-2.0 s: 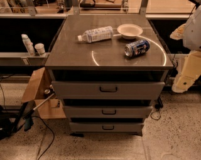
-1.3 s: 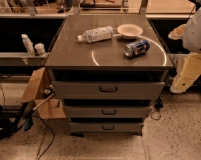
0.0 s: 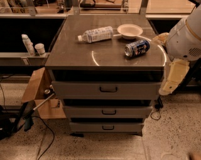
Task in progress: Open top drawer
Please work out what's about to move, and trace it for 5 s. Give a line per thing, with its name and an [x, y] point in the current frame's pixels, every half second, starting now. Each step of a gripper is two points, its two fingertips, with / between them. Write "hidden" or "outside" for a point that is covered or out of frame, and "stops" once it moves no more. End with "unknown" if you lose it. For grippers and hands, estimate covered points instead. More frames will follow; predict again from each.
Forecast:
robot gripper: [153, 40]/[161, 93] [151, 46]/[160, 96] [150, 47]/[159, 97] [150, 50]/[155, 100] [149, 54]/[152, 102] [148, 57]/[151, 103] [148, 59]/[149, 104] [144, 62]/[145, 105] [142, 65]/[143, 106] [140, 68]/[141, 108] [140, 73]/[141, 112]

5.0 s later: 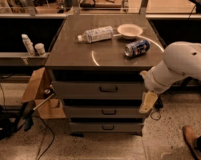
robot gripper: [140, 73]/[141, 112] [140, 77]/[140, 115] [136, 78]/[136, 116] [131, 77]/[133, 115] [127, 76]/[131, 113] [126, 78]/[131, 114] [125, 79]/[131, 114] [126, 79]/[131, 114] [125, 77]/[130, 112] [124, 76]/[129, 110] [124, 78]/[129, 109]

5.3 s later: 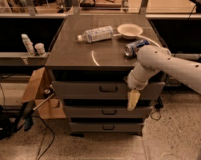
grey top drawer: [108, 86] [108, 87] [108, 87] [108, 88] [108, 88] [108, 90] [108, 92] [108, 94] [108, 96] [109, 98] [109, 101]
robot gripper: [124, 79]/[130, 109] [127, 81]/[132, 112] [128, 82]/[133, 113] [128, 82]/[134, 114] [128, 82]/[134, 114] [128, 84]/[135, 116] [128, 87]/[136, 119] [128, 89]/[137, 121] [128, 91]/[137, 121] [127, 92]/[137, 121] [126, 93]/[137, 121]

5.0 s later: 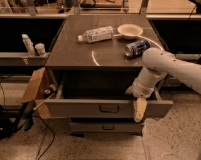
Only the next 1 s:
robot gripper: [126, 93]/[137, 121] [127, 95]/[139, 121] [131, 98]/[145, 125]

